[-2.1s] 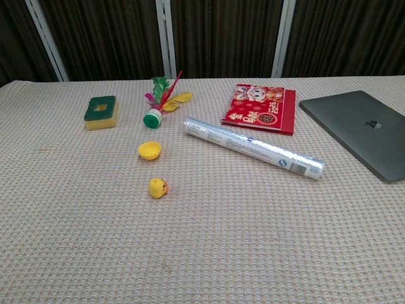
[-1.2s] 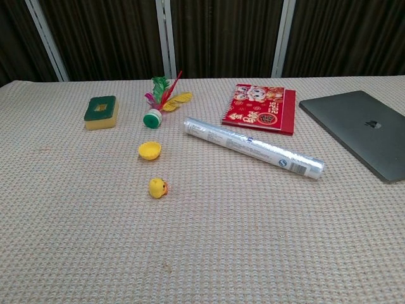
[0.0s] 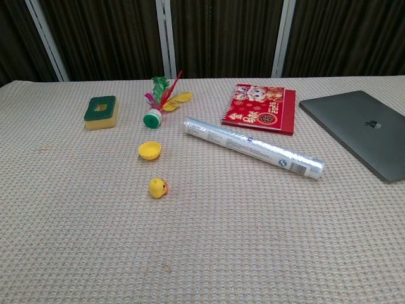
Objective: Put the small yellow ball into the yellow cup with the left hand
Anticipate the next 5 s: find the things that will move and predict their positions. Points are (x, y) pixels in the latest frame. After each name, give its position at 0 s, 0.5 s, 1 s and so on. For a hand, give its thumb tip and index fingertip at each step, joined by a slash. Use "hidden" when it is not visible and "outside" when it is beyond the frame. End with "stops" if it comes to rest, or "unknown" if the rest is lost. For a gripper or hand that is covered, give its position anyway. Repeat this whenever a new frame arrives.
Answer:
left robot hand: outside outside (24, 167)/(52, 107) (65, 175)/(85, 139) (92, 189)/(109, 158) (115, 194)/(130, 167) (130, 196)/(143, 171) (142, 200)/(155, 176) (146, 200)/(158, 179) (149, 199)/(160, 180) (155, 202)/(165, 184)

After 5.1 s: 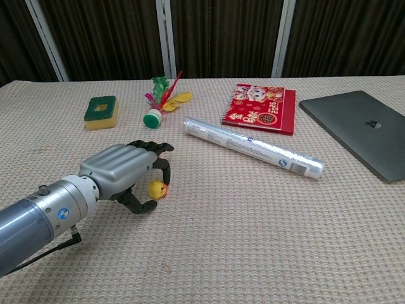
small yellow duck-faced ball: (158, 189) (152, 187) (128, 161) (102, 136) (91, 136) (100, 140) (116, 141) (125, 142) (133, 145) (139, 144) (141, 144)
left robot hand: (156, 203)/(166, 184) (151, 199)/(159, 182) (127, 173)/(135, 155) (102, 147)/(110, 130) (92, 147)/(99, 131) (101, 150)/(107, 134) (117, 151)/(123, 136) (125, 153)/(131, 137) (133, 154)/(139, 139) (139, 153)/(144, 138) (141, 154)/(147, 139)

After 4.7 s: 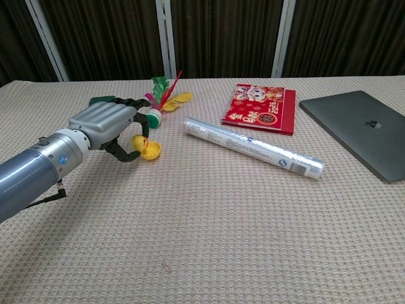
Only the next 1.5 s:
small yellow duck-faced ball: (140, 143) (142, 145) (145, 147) (149, 147)

